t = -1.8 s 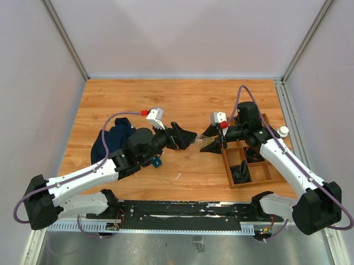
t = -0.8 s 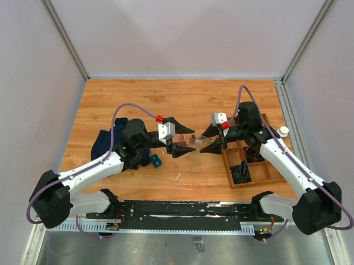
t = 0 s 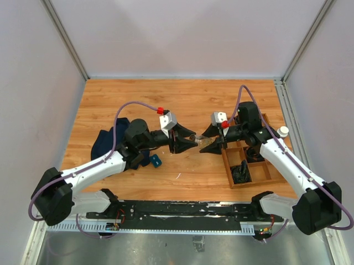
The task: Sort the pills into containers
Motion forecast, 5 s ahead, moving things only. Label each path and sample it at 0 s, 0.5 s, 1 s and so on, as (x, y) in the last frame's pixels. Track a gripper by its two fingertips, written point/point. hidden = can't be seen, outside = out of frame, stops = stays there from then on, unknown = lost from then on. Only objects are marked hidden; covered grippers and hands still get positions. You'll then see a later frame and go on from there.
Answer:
robot's left gripper: (195, 135)/(198, 143) (192, 137)/(197, 138) (182, 131)/(194, 147) (188, 132)/(191, 151) (193, 134)/(195, 147) (194, 136)/(195, 144) (190, 139)/(194, 143) (187, 136)/(196, 143) (178, 138)/(188, 158) (183, 137)/(190, 159) (184, 134)/(189, 157)

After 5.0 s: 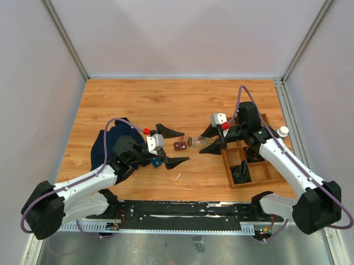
robot's left gripper: (184, 134)/(189, 157) (187, 133)/(191, 154) (189, 133)/(192, 150) (193, 138)/(195, 146) (192, 139)/(195, 144) (185, 134)/(195, 144) (180, 136)/(187, 157) (189, 133)/(192, 152) (192, 137)/(193, 145) (191, 139)/(193, 145) (192, 136)/(196, 138)

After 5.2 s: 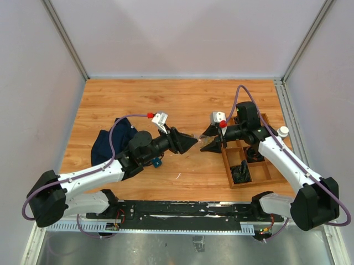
small round bottle cap: (194, 139) (192, 139) (191, 139) (191, 140) (192, 139) (193, 138) (194, 138) (193, 137) (190, 134) (175, 126) hidden
robot's left gripper: (189, 136)/(197, 139) (180, 134)/(192, 147) (186, 137)/(192, 158) (193, 134)/(196, 151) (194, 135)/(196, 146) (194, 135)/(199, 141) (192, 135)/(198, 138) (190, 135)/(197, 136) (188, 132)/(194, 133) (168, 125)/(175, 124) (150, 135)/(157, 132)

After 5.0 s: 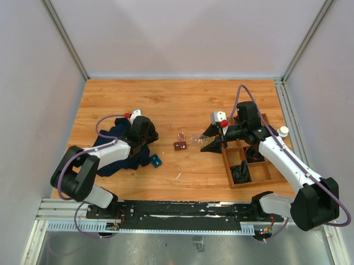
clear pill bottle: (202, 140) (203, 136) (232, 93) (274, 69) (254, 80) (212, 115) (195, 135) (193, 141) (192, 141) (190, 142) (189, 142)
robot's left gripper: (150, 136)/(157, 133) (146, 134)/(160, 128) (145, 128)/(159, 122) (152, 128)/(165, 125) (158, 131)/(170, 133) (158, 137)/(168, 142) (151, 141)/(163, 146) (148, 140)/(161, 145) stops
robot's right gripper: (201, 149)/(199, 138) (201, 145)/(201, 134) (222, 81)/(228, 72) (252, 78)/(258, 66) (251, 73)/(256, 63) (204, 125)/(206, 114) (196, 142)/(195, 133) (196, 149)/(195, 140) stops

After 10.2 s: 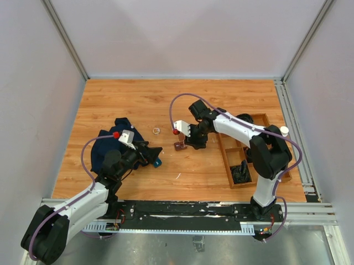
clear pill bottle: (186, 142) (186, 142) (186, 143) (187, 141) (194, 123) (201, 119) (201, 120) (202, 120) (202, 119) (201, 120) (202, 126)
robot's left gripper: (148, 142)/(161, 147) (148, 142)/(161, 146) (148, 142)/(161, 147) (151, 142)/(163, 147) (152, 135)/(166, 133) (148, 130)/(162, 130) (150, 130)/(160, 131) (151, 128)/(160, 129) (151, 129)/(160, 130) (152, 131)/(159, 131) (169, 131)/(174, 132)
robot's right gripper: (195, 148)/(195, 139) (196, 147)/(195, 138) (195, 147)/(195, 138) (189, 147)/(189, 138) (191, 129)/(193, 119) (197, 127)/(199, 118) (197, 128)/(199, 119) (198, 128)/(200, 119) (198, 128)/(199, 118) (198, 128)/(199, 119) (199, 136)/(200, 126)

